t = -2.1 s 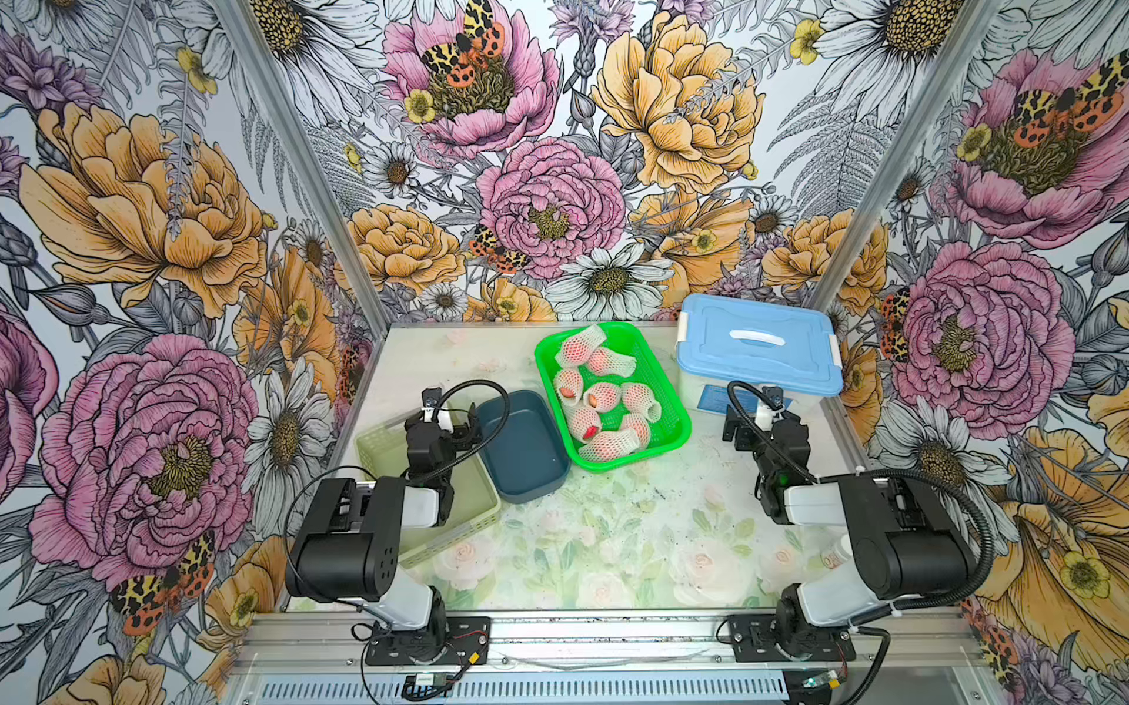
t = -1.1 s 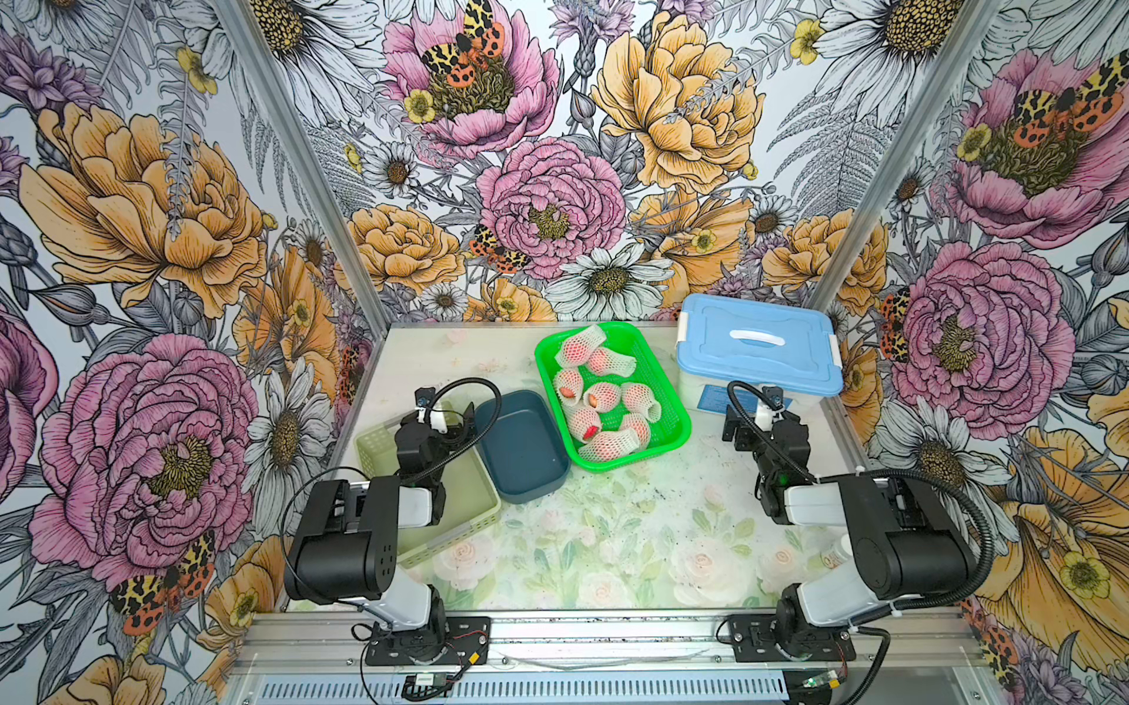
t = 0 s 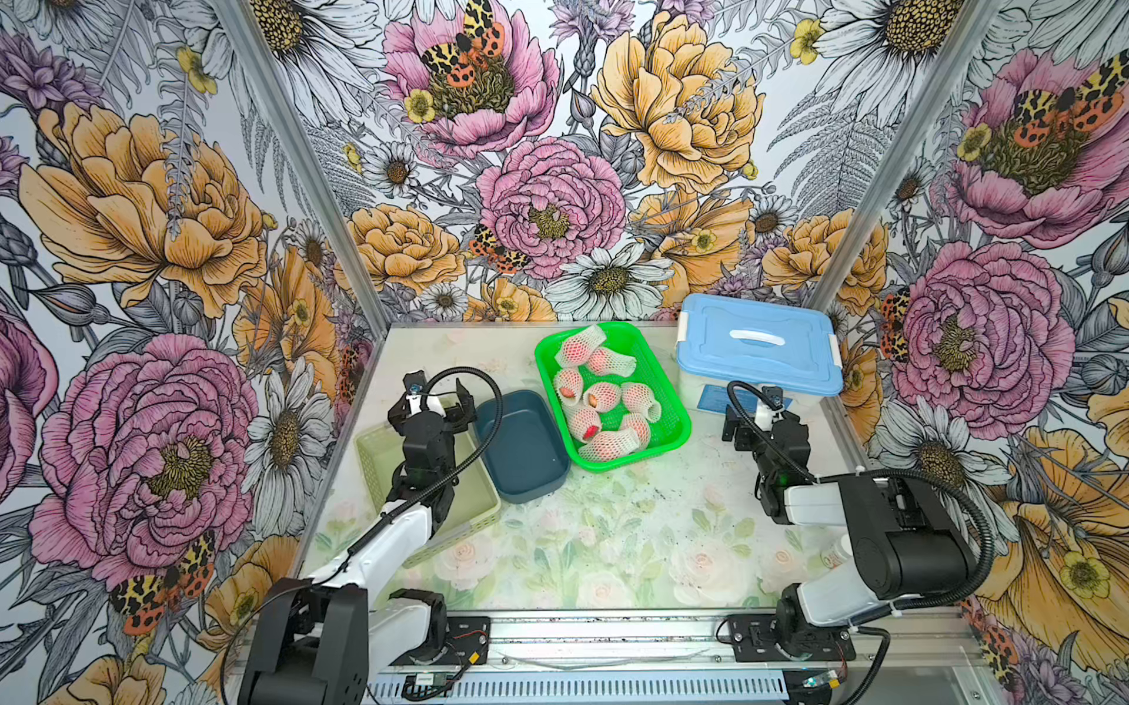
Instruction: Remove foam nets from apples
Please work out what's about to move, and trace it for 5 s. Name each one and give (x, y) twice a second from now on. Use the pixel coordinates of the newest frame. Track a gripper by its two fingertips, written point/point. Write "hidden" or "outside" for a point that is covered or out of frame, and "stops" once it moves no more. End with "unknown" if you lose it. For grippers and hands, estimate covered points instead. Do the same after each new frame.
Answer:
robot's left gripper: (410, 393)/(459, 381) (403, 383)/(455, 361) (477, 398)/(520, 393) (474, 404)/(510, 391) (472, 402)/(506, 387) (472, 403)/(506, 388) (470, 402)/(504, 387) stops
robot's right gripper: (729, 407)/(774, 408) (729, 409)/(774, 410) (698, 390)/(744, 378) (624, 335)/(662, 326) (571, 317)/(603, 319) (574, 320)/(610, 326) (567, 337)/(599, 343) (552, 353)/(587, 351) (557, 356)/(588, 350) (563, 352)/(580, 348) (564, 348)/(575, 345)

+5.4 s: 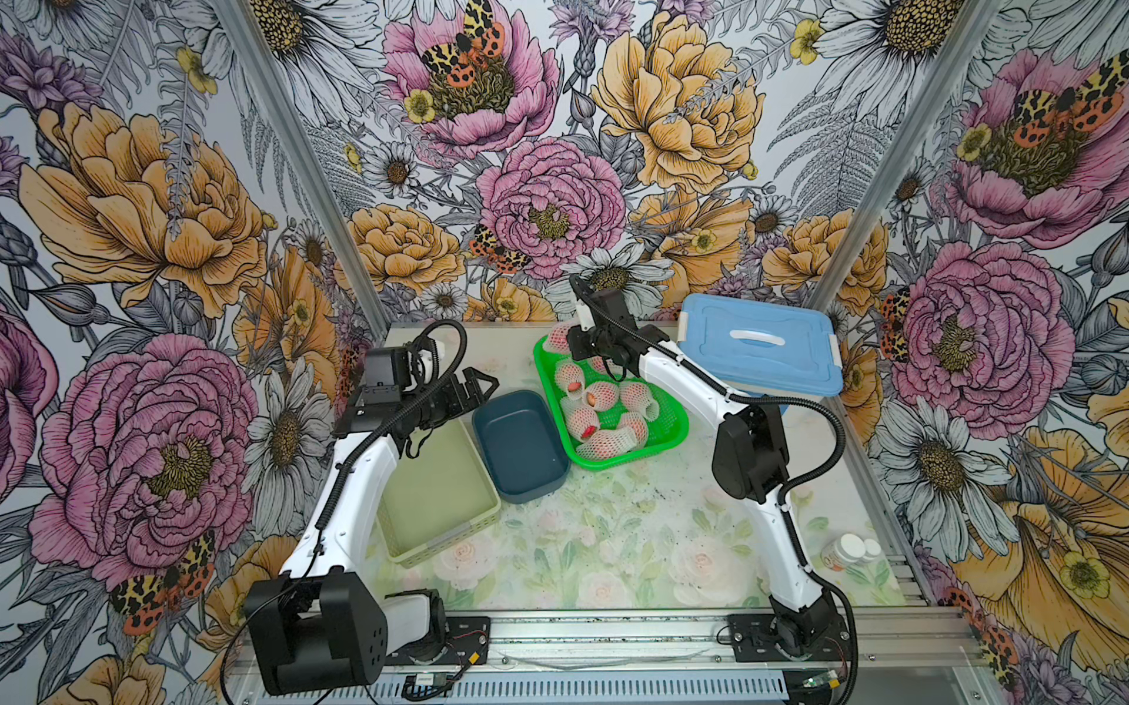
red apple: (561, 338) (593, 379) (602, 464) (591, 512) (562, 584) (553, 640) (552, 635) (542, 633) (535, 634) (537, 636) (564, 588)
white foam net: (566, 338) (595, 382) (603, 465) (593, 517) (570, 586) (562, 640) (557, 637) (545, 636) (539, 638) (542, 639) (563, 587)
robot's left gripper: (464, 400)/(496, 383) (471, 398)/(502, 382) (567, 426)/(604, 435) (560, 441)/(599, 450) (550, 478)/(589, 485) (494, 460)/(529, 449) (487, 460)/(520, 447) (487, 460)/(520, 447) (486, 459)/(519, 446) (485, 460)/(518, 447) (504, 466)/(539, 457)
robot's right gripper: (567, 337)/(576, 335) (598, 378)/(607, 374) (609, 495)/(618, 489) (629, 505)/(638, 500) (614, 561)/(632, 540) (578, 632)/(590, 596) (588, 665)/(590, 632) (575, 654)/(576, 635) (564, 653)/(566, 639) (567, 644)/(567, 642) (593, 593)/(594, 591)

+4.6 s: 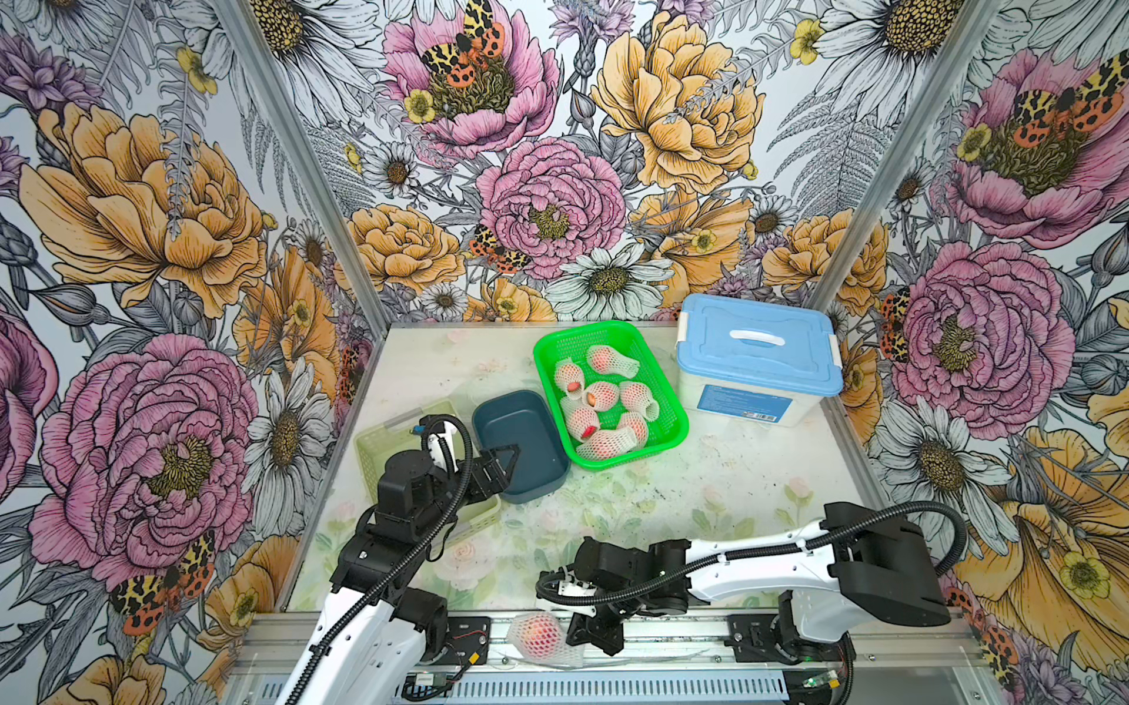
red apple: (538, 636) (570, 577) (589, 537) (603, 506) (603, 502) (610, 493) (602, 480) (581, 452) (574, 444) stops
white foam net: (543, 640) (568, 576) (588, 536) (602, 506) (602, 502) (610, 493) (604, 479) (586, 449) (581, 441) stops
robot's left gripper: (484, 460)/(518, 448) (514, 471)/(550, 465) (539, 496)/(576, 495) (562, 490)/(589, 493) (577, 489)/(593, 493) (590, 490)/(591, 490) (589, 476)/(589, 476) (563, 448)/(564, 449) stops
robot's right gripper: (569, 640)/(569, 638) (598, 588)/(598, 586) (623, 530)/(624, 529) (627, 522)/(628, 521) (633, 508)/(634, 506) (646, 490)/(647, 488) (638, 488)/(680, 448) (631, 463)/(667, 446) (601, 422)/(614, 425) (602, 431)/(614, 438) (580, 432)/(589, 442)

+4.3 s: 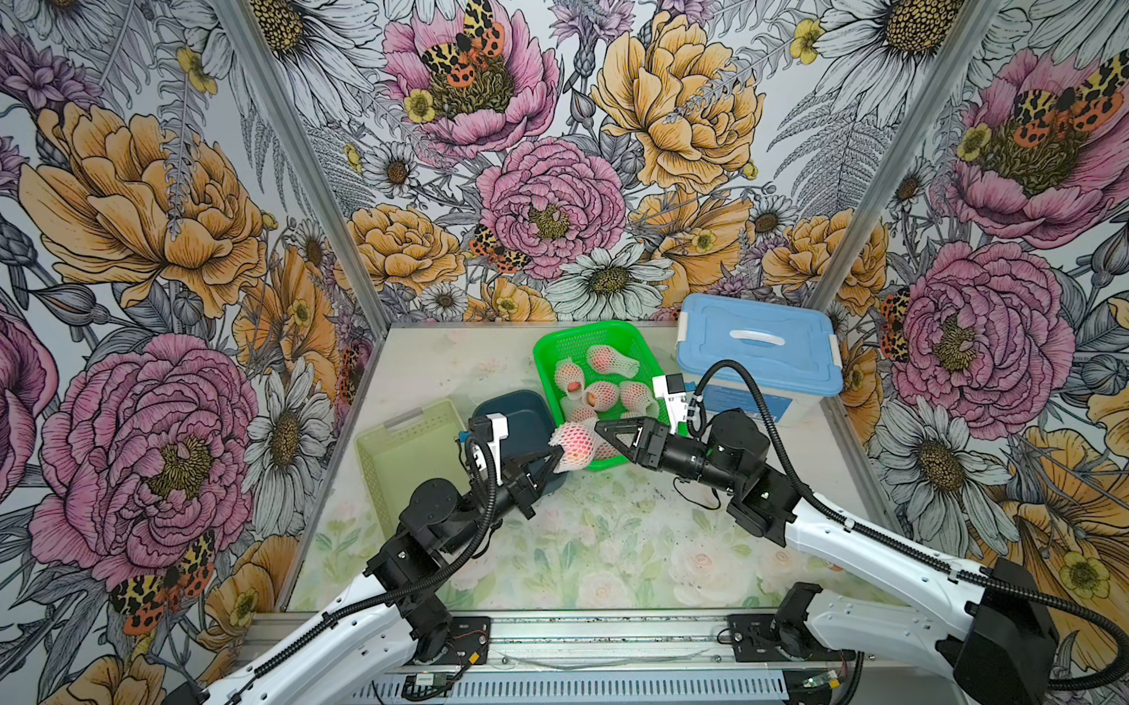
red apple: (573, 444) (573, 442) (573, 439) (573, 437) (578, 440) (594, 469) (621, 506) (630, 509) (629, 510) (622, 509) (618, 508)
white foam net: (580, 441) (581, 437) (582, 434) (582, 430) (587, 429) (604, 458) (625, 500) (636, 506) (636, 508) (629, 506) (626, 505)
robot's left gripper: (561, 449)/(562, 449) (557, 446)/(557, 447) (560, 449)/(561, 450) (561, 448)/(562, 449) (558, 442)/(579, 457) (549, 444)/(582, 465) (557, 449)/(590, 468) (582, 488)/(610, 508) (588, 510)/(605, 522) (602, 516)/(616, 522) (609, 514)/(620, 516)
robot's right gripper: (597, 425)/(608, 432) (597, 431)/(608, 440) (570, 426)/(574, 437) (575, 417)/(575, 426) (583, 415)/(583, 419) (597, 450)/(602, 450) (625, 493)/(631, 492) (634, 500)/(636, 500) (648, 503)/(649, 504) (637, 497)/(638, 498) (629, 495)/(630, 496)

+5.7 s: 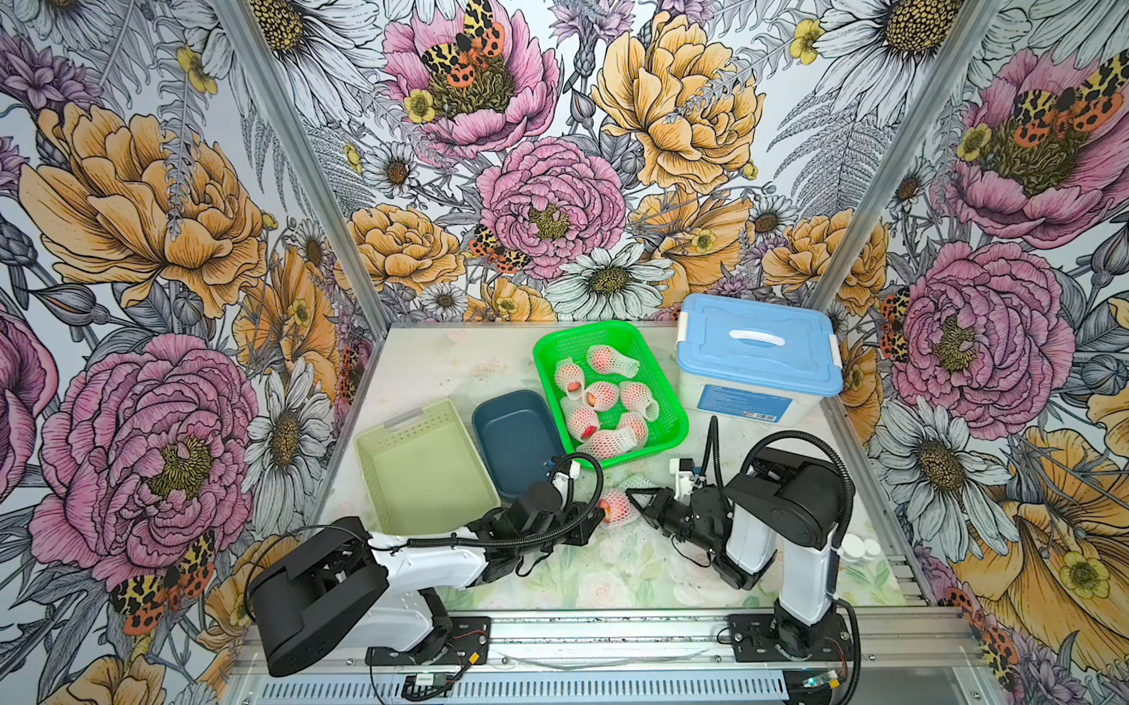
red apple: (614, 508) (616, 508) (617, 508) (616, 508) (615, 508) (613, 508) (609, 508) (604, 508) (601, 508) (599, 514) (596, 530)

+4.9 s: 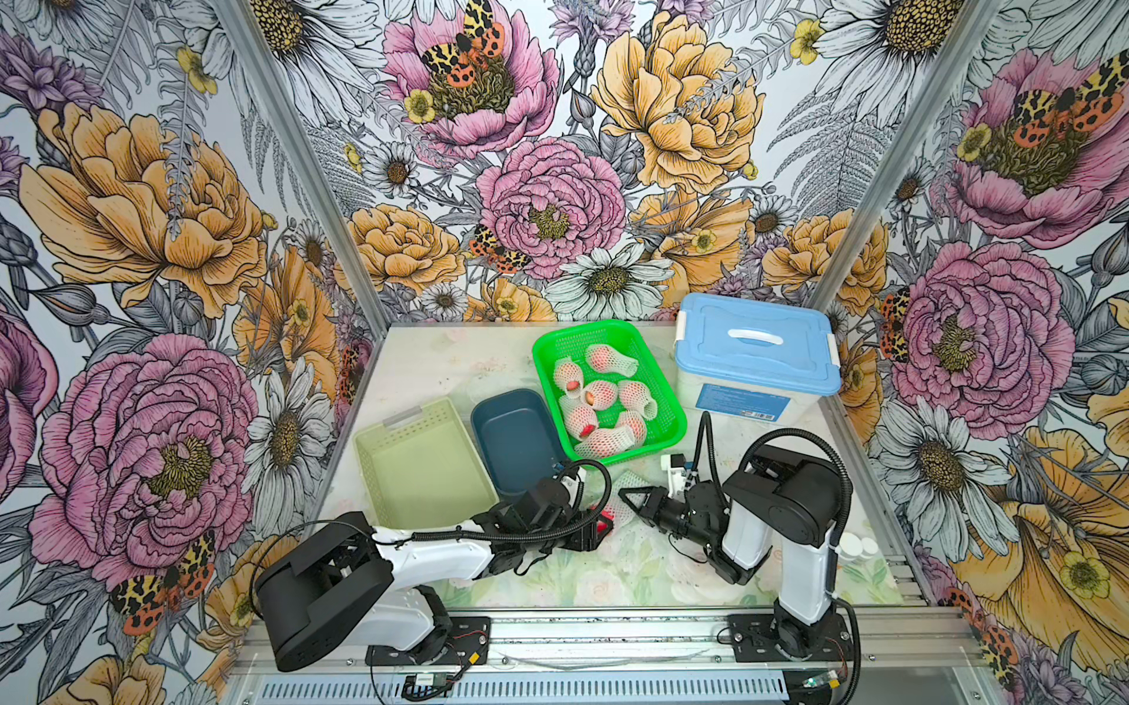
red apple: (598, 523) (584, 555) (548, 573) (526, 568) hidden hidden hidden hidden hidden hidden (423, 493)
white foam net: (623, 504) (624, 507) (624, 510) (623, 511) (623, 511) (623, 511) (624, 511) (615, 507) (592, 490) (564, 432) (534, 442)
robot's left gripper: (589, 523)/(612, 526) (580, 528)/(614, 532) (565, 522)/(605, 528) (532, 539)/(581, 541) (509, 545)/(560, 543) (507, 532)/(555, 530) (521, 534)/(559, 534) (538, 526)/(567, 526) (498, 473)/(528, 466) (415, 484)/(441, 463) (399, 495)/(434, 458)
robot's right gripper: (623, 492)/(624, 493) (624, 495)/(625, 495) (628, 495)/(629, 496) (628, 496)/(629, 496) (627, 498)/(628, 499) (627, 499)/(628, 499) (629, 499)/(630, 499) (626, 498)/(627, 498) (594, 474)/(596, 473) (557, 411)/(558, 411) (526, 431)/(528, 431)

